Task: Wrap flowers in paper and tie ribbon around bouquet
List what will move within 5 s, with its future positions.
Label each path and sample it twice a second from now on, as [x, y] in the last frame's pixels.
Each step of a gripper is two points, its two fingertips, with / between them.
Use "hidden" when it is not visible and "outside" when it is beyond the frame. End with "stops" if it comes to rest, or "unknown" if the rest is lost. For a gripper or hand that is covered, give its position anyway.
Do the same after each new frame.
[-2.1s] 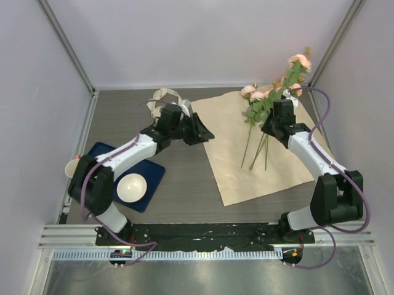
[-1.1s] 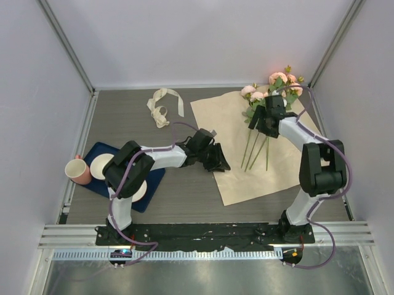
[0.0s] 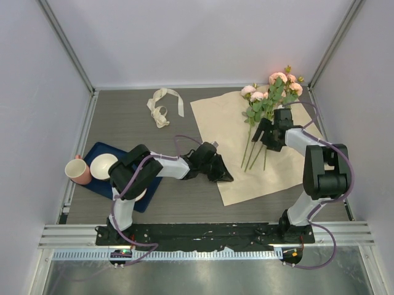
tan and orange wrapping paper: [262, 145] [262, 145] [262, 145] [262, 145] [262, 145] [262, 145] [262, 145] [264, 139] [266, 134] stops
robot's left gripper: [231, 180]/[233, 179] [234, 183]/[236, 182] [235, 184]/[238, 182] [224, 180]/[232, 177] [191, 177]/[198, 173] [176, 181]/[185, 177] [177, 182]/[187, 177] [189, 177]/[196, 171] [210, 163]/[215, 158] [227, 150]/[229, 147] [229, 150]/[230, 148]
robot's right gripper: [252, 141]/[267, 147] [244, 140]/[257, 147] [242, 136]/[255, 142] [254, 140]/[270, 145] [221, 201]/[238, 195] [221, 206]/[231, 198] [230, 198]/[230, 198] [248, 161]/[248, 161] [254, 136]/[254, 136] stops

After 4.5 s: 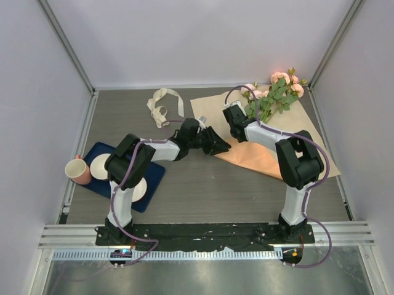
robot's left gripper: [228, 149]/[230, 146] [228, 151]/[230, 149] [226, 154]/[227, 153] [226, 154]/[226, 154] [225, 154]/[225, 154] [225, 154]/[225, 154] [226, 155]/[226, 155] [226, 155]/[226, 155] [223, 156]/[225, 156] [206, 154]/[212, 149] [207, 152]/[211, 149]
robot's right gripper: [251, 133]/[251, 133] [253, 134]/[254, 134] [248, 143]/[260, 142] [247, 162]/[251, 163] [268, 173]/[273, 175] [258, 165]/[263, 167] [275, 175]/[278, 178] [239, 146]/[239, 146] [235, 153]/[235, 153] stops

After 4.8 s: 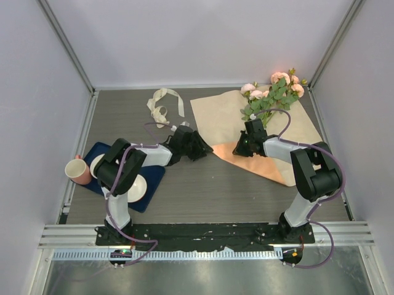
tan and orange wrapping paper: [266, 135] [266, 134] [266, 134] [266, 135] [266, 135] [267, 135] [273, 135] [278, 137] stops
robot's left gripper: [206, 154]/[212, 150] [208, 151]/[209, 150] [222, 145]/[222, 145] [220, 147]/[227, 144] [205, 152]/[211, 148] [211, 148]/[211, 148] [237, 136]/[237, 136] [242, 144]/[242, 144] [245, 145]/[245, 145] [248, 147]/[248, 147] [253, 147]/[253, 147]
robot's right gripper: [234, 153]/[234, 153] [234, 153]/[234, 153] [234, 153]/[234, 153] [234, 153]/[234, 153] [234, 153]/[234, 153] [234, 153]/[234, 153] [237, 152]/[237, 152] [245, 151]/[245, 151] [249, 156]/[250, 157] [249, 167]/[249, 167] [251, 161]/[251, 161]

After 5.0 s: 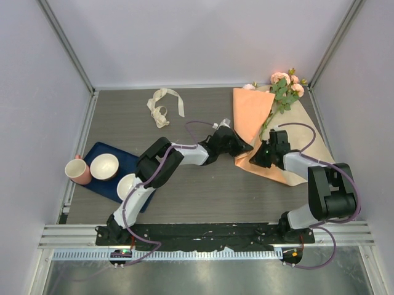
tan and orange wrapping paper: [280, 137] [280, 137] [280, 137] [281, 137] [281, 138] [283, 138] [284, 140] [285, 142] stops
robot's left gripper: [253, 148]/[253, 148] [256, 148]/[256, 148] [258, 149]/[258, 149] [257, 151]/[258, 150] [256, 144]/[258, 142] [252, 148]/[254, 146] [250, 154]/[253, 151] [251, 161]/[254, 159] [251, 165]/[252, 164] [251, 164]/[252, 163] [248, 147]/[249, 146]
robot's right gripper: [251, 161]/[251, 161] [262, 150]/[263, 151] [255, 135]/[265, 141] [260, 143]/[260, 143] [263, 146]/[263, 146] [266, 150]/[266, 150] [267, 154]/[267, 154] [269, 155]/[269, 155] [269, 153]/[277, 158] [261, 159]/[263, 160] [262, 160]/[264, 161]

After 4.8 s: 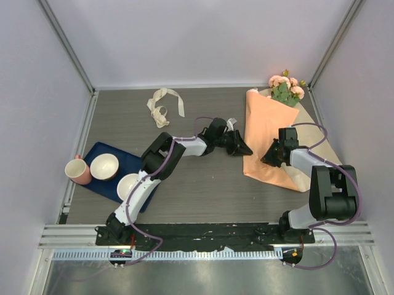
tan and orange wrapping paper: [286, 143] [286, 143] [286, 143] [286, 143] [287, 144] [286, 144] [283, 146] [281, 147] [278, 147] [276, 146] [273, 142]
peach rose stem with upright bud: [273, 109] [273, 109] [273, 109] [273, 109] [273, 109] [272, 109] [270, 110] [267, 111] [264, 110] [262, 110] [260, 109]
peach rose stem with side bud: [281, 112] [281, 112] [281, 112] [281, 112] [282, 113] [282, 113] [280, 115] [278, 116] [275, 115] [272, 114] [271, 114]
pale pink rose stem with bud: [255, 117] [255, 117] [255, 117] [255, 117] [255, 119] [254, 118] [253, 119] [251, 120] [248, 120] [245, 120] [243, 120]
robot's left gripper: [251, 153]/[252, 152] [248, 133]/[249, 133] [245, 117]/[245, 116] [239, 116]/[241, 114] [268, 145]/[268, 145] [262, 160]/[262, 160] [258, 162]/[258, 162] [253, 164]/[253, 164] stops
robot's right gripper: [262, 160]/[264, 161] [262, 160]/[264, 161] [262, 160]/[264, 161] [262, 161]/[265, 162] [264, 162]/[269, 165] [271, 158]/[281, 164] [266, 126]/[280, 133] [249, 127]/[262, 131] [300, 145]/[311, 159] [306, 176]/[310, 192] [310, 177]/[310, 177]

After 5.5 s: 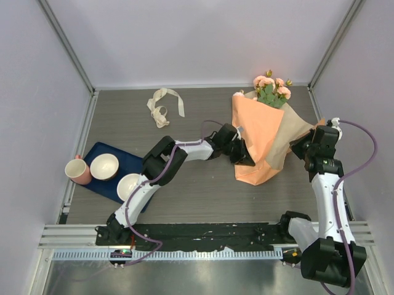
tan and orange wrapping paper: [268, 134] [259, 131] [255, 130] [254, 131] [253, 131] stops
robot's left gripper: [253, 164]/[254, 164] [253, 165]/[254, 164] [253, 165]/[254, 164] [247, 164]/[251, 162] [228, 160]/[233, 158] [219, 152]/[227, 149] [230, 153]/[232, 151] [227, 151]/[227, 151] [226, 152]/[226, 152] [225, 151]/[226, 150] [228, 145]/[230, 145]
robot's right gripper: [292, 143]/[292, 143] [269, 140]/[269, 140] [243, 130]/[243, 130] [239, 127]/[239, 127] [235, 130]/[235, 130] [232, 132]/[232, 132] [232, 132]/[232, 132] [231, 137]/[233, 138] [230, 155]/[231, 156] [231, 161]/[232, 161] [232, 160]/[232, 160]

